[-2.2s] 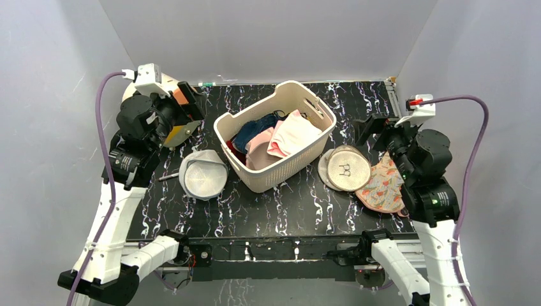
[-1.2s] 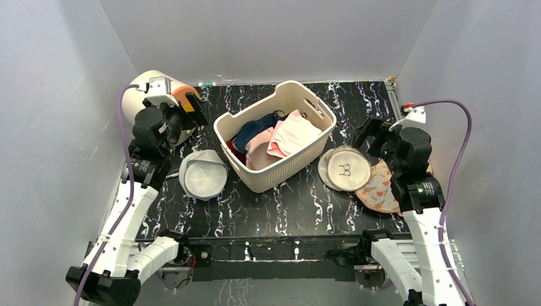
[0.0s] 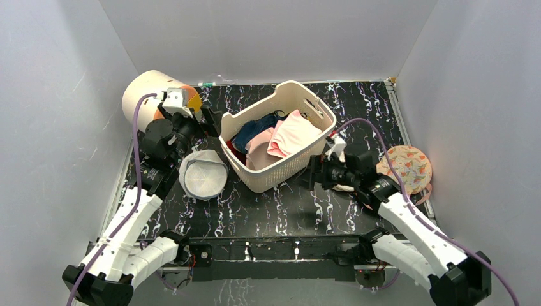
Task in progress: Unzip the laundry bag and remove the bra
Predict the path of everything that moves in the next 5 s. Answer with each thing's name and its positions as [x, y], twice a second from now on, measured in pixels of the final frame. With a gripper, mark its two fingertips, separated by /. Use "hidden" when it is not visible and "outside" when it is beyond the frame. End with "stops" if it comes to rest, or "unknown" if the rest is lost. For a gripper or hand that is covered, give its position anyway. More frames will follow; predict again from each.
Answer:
cream laundry basket with clothes: [274, 136] [274, 136] [273, 135] [270, 129] [264, 119] [261, 113] stops
peach patterned laundry bag: [393, 179] [393, 179] [393, 179] [393, 179] [393, 179] [393, 179] [393, 179] [389, 175] [386, 169] stops
round cream mesh bag with bra logo: [345, 168] [345, 168] [345, 168] [345, 168] [345, 168] [345, 168] [345, 168] [346, 155] [350, 140] [352, 135] [352, 135]
robot's left gripper: [194, 108]/[221, 111] [196, 109]/[222, 112] [198, 109]/[224, 113] [201, 110]/[227, 115] [208, 112]/[234, 119] [215, 118]/[240, 126] [217, 119]/[242, 127] [221, 120]/[245, 128] [222, 121]/[247, 129] [224, 121]/[248, 130] [226, 122]/[250, 130]
robot's right gripper: [294, 181]/[310, 179] [275, 180]/[293, 177] [277, 167]/[297, 167] [281, 154]/[302, 156] [280, 138]/[301, 142] [286, 131]/[307, 134] [321, 163]/[343, 171] [322, 151]/[341, 161] [328, 125]/[346, 135] [357, 130]/[378, 142] [354, 155]/[373, 169]

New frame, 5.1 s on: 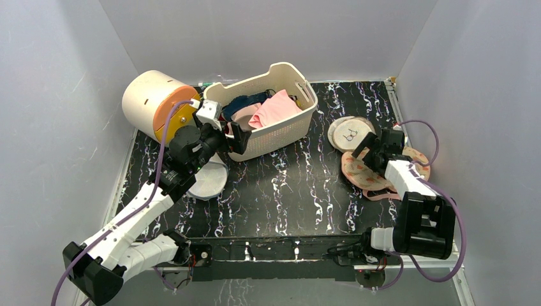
peach patterned laundry bag: [385, 170] [358, 178] [317, 183] [298, 185] [298, 185] [298, 185] [297, 186] [297, 186] [301, 184] [310, 179] [310, 182]
robot's left gripper: [226, 122]/[250, 130] [229, 124]/[253, 132] [231, 125]/[254, 133] [234, 126]/[257, 134] [284, 157]/[300, 173] [284, 170]/[302, 185] [281, 166]/[300, 180] [280, 173]/[299, 185] [270, 151]/[291, 163] stops
robot's right gripper: [354, 155]/[373, 169] [326, 171]/[344, 182] [274, 192]/[295, 192] [302, 156]/[323, 161] [326, 152]/[346, 160] [319, 167]/[333, 173] [317, 159]/[330, 166] [319, 158]/[336, 163] [304, 181]/[322, 187] [310, 160]/[331, 164] [305, 151]/[324, 155]

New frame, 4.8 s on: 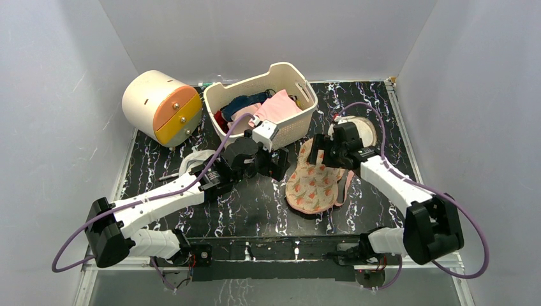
peach patterned laundry bag: [315, 176] [304, 190] [292, 210] [289, 207] [281, 191] [278, 187] [277, 186] [276, 184] [271, 177] [266, 173] [266, 172]
robot's left gripper: [268, 150]/[290, 163] [265, 149]/[287, 162] [260, 146]/[283, 159] [259, 145]/[281, 158] [264, 146]/[285, 161] [285, 180]/[290, 199] [294, 207]/[293, 221] [293, 208]/[293, 217] [295, 200]/[295, 200] [294, 187]/[294, 187] [293, 181]/[293, 181]
robot's right gripper: [308, 160]/[329, 163] [285, 164]/[304, 164] [274, 186]/[294, 181] [292, 209]/[314, 211] [278, 175]/[299, 171] [301, 155]/[324, 155] [311, 161]/[334, 162] [310, 165]/[332, 167] [315, 167]/[337, 172] [311, 183]/[321, 184] [302, 194]/[305, 193]

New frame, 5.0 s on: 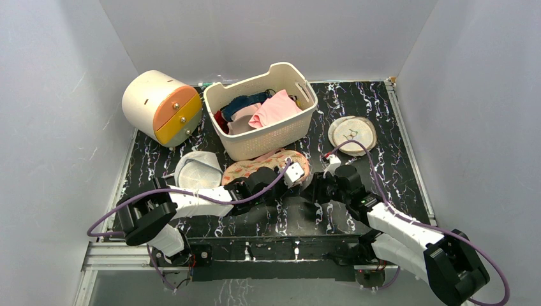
peach patterned laundry bag: [266, 172] [266, 172] [267, 172] [267, 173] [269, 174] [271, 179] [268, 181] [267, 182] [268, 183] [267, 181] [271, 179]
robot's left gripper: [293, 182]/[293, 182] [295, 185]/[295, 185] [295, 185]/[295, 185] [295, 184]/[295, 184] [297, 182]/[297, 182] [300, 179]/[305, 191] [300, 182]/[305, 193] [300, 185]/[305, 196] [303, 192]/[304, 193] stops
robot's right gripper: [301, 193]/[305, 192] [299, 185]/[303, 183] [298, 187]/[300, 187] [302, 186]/[302, 186] [313, 176]/[313, 176] [309, 183]/[309, 183] [306, 195]/[306, 195] [306, 198]/[306, 198] [307, 196]/[307, 196] [313, 187]/[313, 187] [315, 176]/[315, 176]

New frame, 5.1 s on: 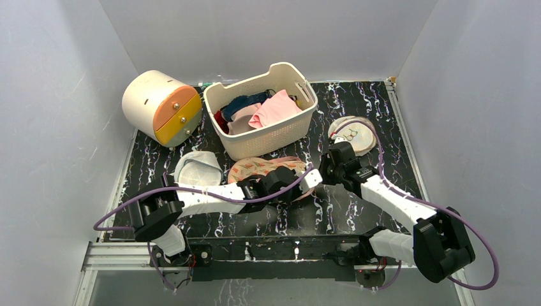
robot's left gripper: [304, 189]/[304, 189] [302, 184]/[309, 198] [303, 188]/[312, 210] [303, 193]/[306, 201] [304, 193]/[304, 193] [304, 188]/[304, 188] [300, 184]/[305, 195] [303, 185]/[313, 207] [304, 194]/[307, 200] [304, 194]/[304, 194] [304, 195]/[304, 195]
robot's right gripper: [316, 177]/[316, 177] [315, 177]/[315, 177] [307, 199]/[307, 199] [308, 199]/[308, 199] [310, 193]/[310, 193] [311, 179]/[311, 179] [312, 180]/[312, 180] [310, 197]/[310, 197] [310, 198]/[310, 198] [311, 194]/[311, 194] [309, 188]/[309, 188]

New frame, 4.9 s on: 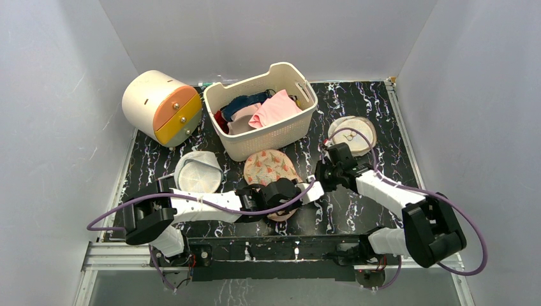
peach patterned laundry bag: [275, 185] [276, 182] [305, 174] [311, 180] [310, 184] [308, 183] [301, 177] [301, 176] [294, 179] [289, 182] [287, 183]
robot's left gripper: [304, 195]/[304, 195] [302, 194]/[302, 194] [299, 192]/[300, 194] [291, 180]/[302, 202] [296, 187]/[301, 202] [295, 189]/[295, 190] [291, 186]/[291, 186] [290, 183]/[290, 183] [288, 176]/[298, 198] [293, 182]/[300, 200] [296, 187]/[297, 187]
robot's right gripper: [309, 188]/[309, 188] [305, 180]/[305, 180] [317, 189]/[317, 189] [311, 197]/[311, 197] [306, 198]/[306, 198] [306, 198]/[306, 198] [311, 190]/[311, 190] [324, 184]/[324, 184] [310, 188]/[310, 188] [303, 195]/[303, 195] [303, 196]/[303, 196]

